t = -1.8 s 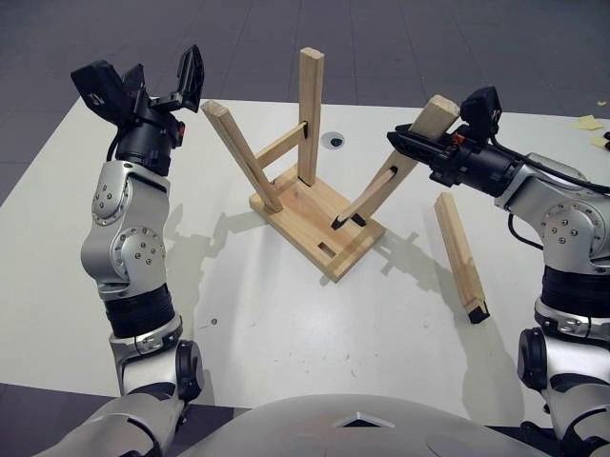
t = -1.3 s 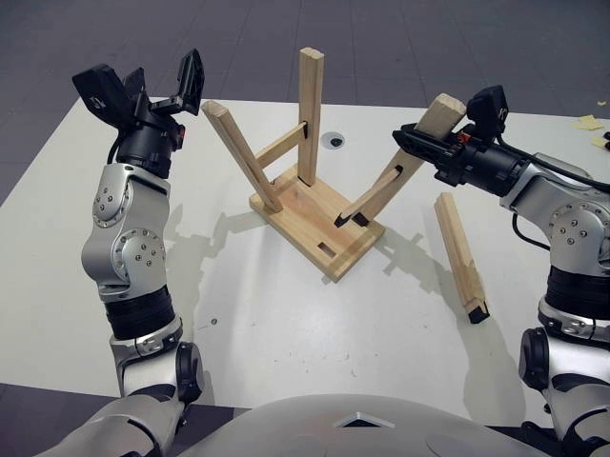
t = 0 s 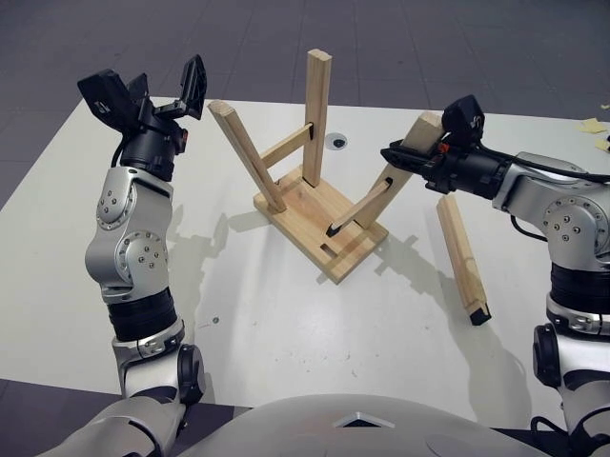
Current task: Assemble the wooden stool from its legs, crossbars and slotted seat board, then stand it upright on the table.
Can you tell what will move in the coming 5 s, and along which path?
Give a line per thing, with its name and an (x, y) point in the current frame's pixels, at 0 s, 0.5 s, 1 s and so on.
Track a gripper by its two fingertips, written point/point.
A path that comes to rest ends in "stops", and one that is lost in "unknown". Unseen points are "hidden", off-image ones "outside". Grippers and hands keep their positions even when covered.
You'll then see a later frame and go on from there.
wooden stool with slotted seat: (309, 187) (314, 179) (314, 184) (315, 184) (319, 180) stops
wooden leg with crossbar: (395, 173) (400, 167) (402, 158) (404, 159) (401, 164) (398, 169) stops
wooden leg with black tip: (461, 257) (461, 257) (461, 257) (461, 257) (461, 257) (461, 257) (462, 255) (467, 243) (488, 165) (499, 31) (474, 4)
left gripper: (145, 73)/(198, 55) (148, 76)/(201, 58) (149, 74)/(201, 57) (148, 67)/(202, 49) (115, 59)/(167, 32) (92, 55)/(142, 21) (102, 67)/(152, 36) (100, 85)/(152, 53) (96, 63)/(149, 32) outside outside
right gripper: (380, 151)/(391, 143) (388, 142)/(404, 133) (418, 16)/(444, 16) (393, 42)/(429, 44) (423, 116)/(453, 120) (446, 192)/(472, 194) (443, 253)/(472, 245) (454, 236)/(469, 231) (481, 165)/(498, 159) (433, 30)/(471, 28) (395, 0)/(435, 0)

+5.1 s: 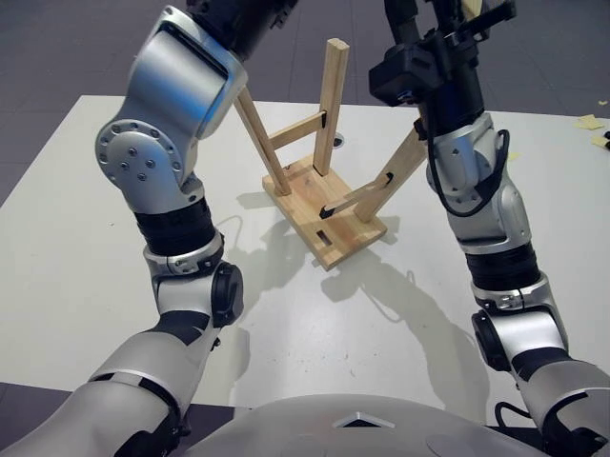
wooden stool with slotted seat: (321, 176) (321, 176) (321, 176) (317, 179) (306, 187) (299, 191) (297, 191) (309, 187) (328, 180) (348, 172) (349, 168)
wooden leg with crossbar: (398, 169) (398, 169) (398, 169) (387, 178) (360, 203) (341, 216) (336, 218) (341, 214) (348, 207) (355, 200) (357, 195)
wooden leg with black tip: (467, 5) (429, 11) (389, 28) (363, 24) (309, 8) (272, 4) (265, 8) (251, 22) (224, 43) (197, 64) (239, 103)
left gripper: outside outside outside outside outside outside outside outside outside (173, 9)/(200, 5) (218, 54)/(243, 54)
right gripper: (389, 0)/(428, 0) (357, 0)/(387, 0) (315, 28)/(340, 0) (320, 94)/(360, 46) (348, 134)/(397, 84) (375, 116)/(416, 75) (348, 173)/(368, 126) (327, 216)/(340, 168) (334, 199)/(351, 163) (341, 182)/(361, 158) (343, 175)/(364, 152)

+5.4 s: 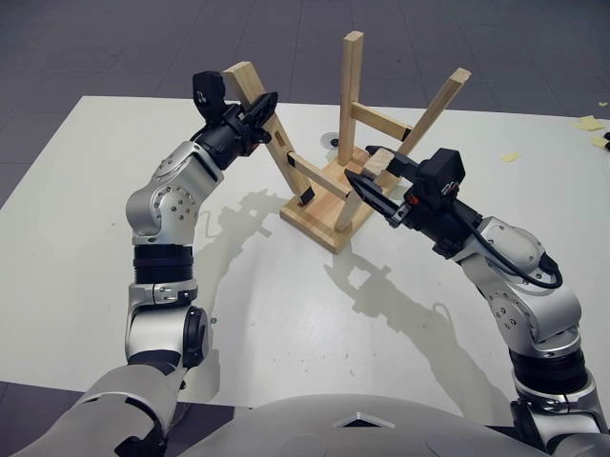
wooden stool with slotted seat: (351, 164) (350, 164) (347, 163) (349, 163) (352, 164) (348, 163) (339, 160) stops
wooden leg with crossbar: (358, 191) (358, 190) (356, 191) (358, 192) (358, 192) (355, 189) (352, 185) (355, 184) (363, 184) (371, 185) (379, 178)
wooden leg with black tip: (272, 134) (274, 135) (275, 137) (276, 139) (285, 138) (284, 141) (276, 145) (275, 148) (278, 151) (282, 153) (285, 159)
left gripper: (254, 89)/(277, 93) (260, 92)/(281, 97) (264, 99)/(285, 103) (266, 101)/(286, 106) (276, 102)/(297, 107) (277, 109)/(296, 115) (268, 112)/(287, 119) (266, 97)/(291, 101) (270, 70)/(305, 70) (275, 42)/(319, 39) (277, 33)/(326, 20)
right gripper: (344, 170)/(366, 148) (343, 169)/(364, 147) (342, 170)/(363, 147) (346, 171)/(368, 148) (345, 170)/(368, 147) (340, 166)/(361, 144) (338, 157)/(359, 139) (344, 141)/(371, 127) (355, 121)/(390, 110) (366, 100)/(409, 93) (379, 90)/(425, 86)

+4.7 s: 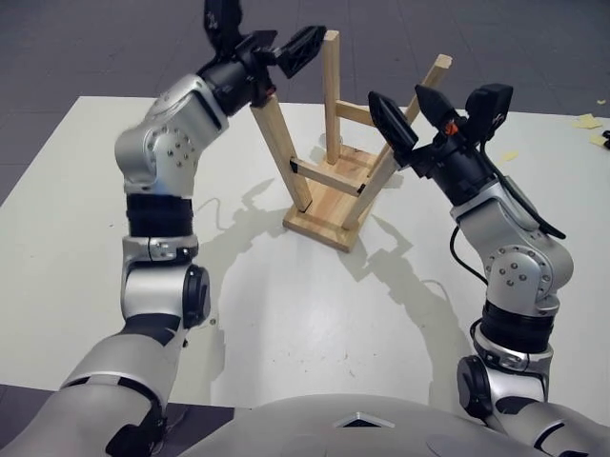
wooden stool with slotted seat: (339, 160) (334, 159) (334, 159) (338, 157) (338, 157) (332, 159) (302, 169) (271, 180) (253, 186) (255, 186) (260, 187)
wooden leg with crossbar: (374, 185) (383, 174) (383, 174) (387, 169) (387, 169) (382, 171) (358, 178) (334, 186) (320, 190) (322, 191) (326, 192)
wooden leg with black tip: (283, 154) (287, 162) (287, 162) (291, 165) (291, 165) (283, 168) (245, 183) (206, 198) (184, 208) (186, 208) (189, 208)
left gripper: (276, 31)/(325, 27) (277, 34)/(326, 16) (255, 0)/(307, 0) (270, 37)/(323, 41) (157, 26)/(215, 25) (164, 120)/(227, 118) (106, 78)/(171, 72) (48, 37)/(115, 27) (48, 30)/(105, 20) (128, 70)/(164, 63) (186, 80)/(214, 75)
right gripper: (371, 92)/(417, 86) (385, 88)/(430, 87) (414, 27)/(457, 41) (405, 83)/(443, 88) (517, 53)/(543, 63) (469, 153)/(528, 167) (420, 181)/(469, 181) (371, 208)/(410, 195) (333, 221)/(358, 198) (317, 214)/(327, 190) (331, 217)/(335, 207)

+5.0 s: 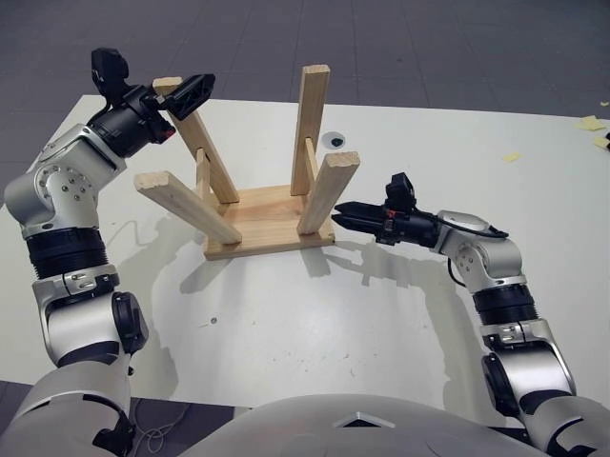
wooden stool with slotted seat: (260, 187) (286, 195) (308, 207) (315, 207) (322, 207) (328, 208) (333, 210) (353, 212) (382, 199) (385, 195) (379, 201)
wooden leg with crossbar: (326, 192) (353, 208) (374, 234) (382, 235) (389, 232) (397, 229) (404, 227) (421, 188) (449, 169) (457, 178) (452, 186)
wooden leg with black tip: (189, 208) (213, 214) (230, 216) (239, 215) (245, 221) (251, 224) (255, 225) (285, 178) (329, 148) (347, 140) (343, 144)
left gripper: (186, 80)/(214, 75) (195, 77)/(232, 72) (176, 109)/(218, 116) (223, 233)/(245, 272) (247, 229)/(267, 263) (266, 230)/(282, 258) (277, 241)/(288, 260) (293, 223)/(303, 235) (261, 177)/(278, 184) (256, 168)/(280, 198) (282, 184)/(303, 232)
right gripper: (331, 217)/(335, 207) (367, 205)/(382, 191) (418, 226)/(441, 205) (414, 271)/(423, 236) (385, 269)/(403, 239) (367, 266)/(384, 241) (365, 262)/(368, 241) (382, 224)/(396, 218) (410, 188)/(424, 190) (401, 207)/(409, 197) (394, 247)/(404, 222)

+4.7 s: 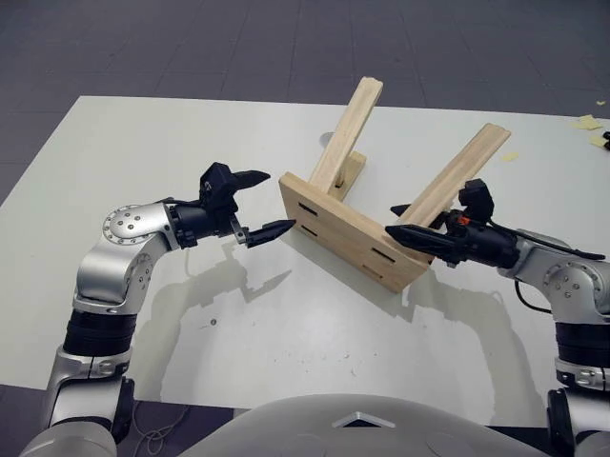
wooden stool with slotted seat: (377, 196) (380, 203) (384, 211) (381, 211) (381, 209) (380, 202) (378, 192) (376, 182) (369, 135) (389, 111) (389, 111)
wooden leg with crossbar: (452, 186) (453, 186) (454, 187) (439, 171) (436, 167) (433, 157) (431, 146) (428, 134) (421, 118) (439, 130) (439, 130)
wooden leg with black tip: (346, 139) (342, 147) (337, 155) (325, 161) (323, 161) (319, 153) (314, 144) (309, 134) (318, 108) (366, 89) (366, 89)
left gripper: (271, 175)/(296, 222) (289, 189)/(307, 238) (307, 204)/(318, 255) (304, 207)/(323, 256) (295, 218)/(309, 264) (293, 220)/(304, 258) (293, 217)/(302, 246) (293, 214)/(300, 234) (259, 142)/(269, 134) (225, 89)/(229, 47) (142, 94)/(190, 64)
right gripper: (385, 228)/(390, 208) (400, 259)/(413, 231) (415, 290)/(437, 253) (411, 273)/(445, 241) (420, 274)/(447, 233) (426, 266)/(447, 230) (429, 253)/(448, 227) (433, 241)/(448, 224) (452, 144)/(448, 159) (471, 80)/(452, 117) (459, 133)/(501, 148)

